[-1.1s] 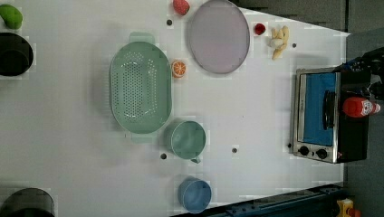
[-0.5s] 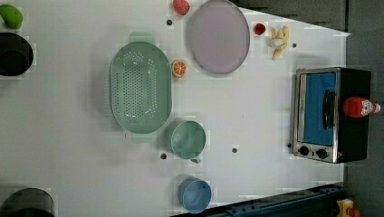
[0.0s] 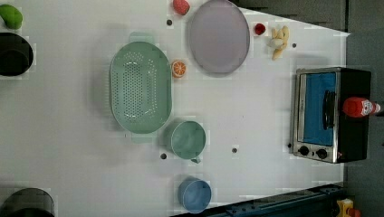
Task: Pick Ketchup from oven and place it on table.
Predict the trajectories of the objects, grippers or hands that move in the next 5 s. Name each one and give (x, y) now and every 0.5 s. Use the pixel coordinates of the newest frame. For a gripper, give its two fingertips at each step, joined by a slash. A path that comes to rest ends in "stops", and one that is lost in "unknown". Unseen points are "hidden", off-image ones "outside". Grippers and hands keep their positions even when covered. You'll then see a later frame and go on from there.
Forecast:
red ketchup bottle: (361, 107) (361, 107) (362, 107) (364, 107) (367, 106) (375, 85) (367, 76) (304, 101) (279, 102) (258, 105) (255, 105)
robot gripper: (378, 102)/(376, 115) (381, 100)/(378, 123) (378, 98)/(376, 124) (371, 97)/(371, 121) (364, 95)/(367, 117) outside outside (274, 108)/(295, 123) (266, 102)/(284, 119) (254, 102)/(268, 122) (297, 80)/(313, 106)

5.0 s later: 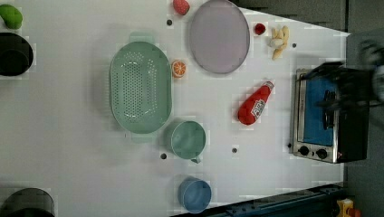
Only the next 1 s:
robot gripper: (301, 78)/(317, 104) (361, 73)/(374, 103) (352, 77)/(368, 105)

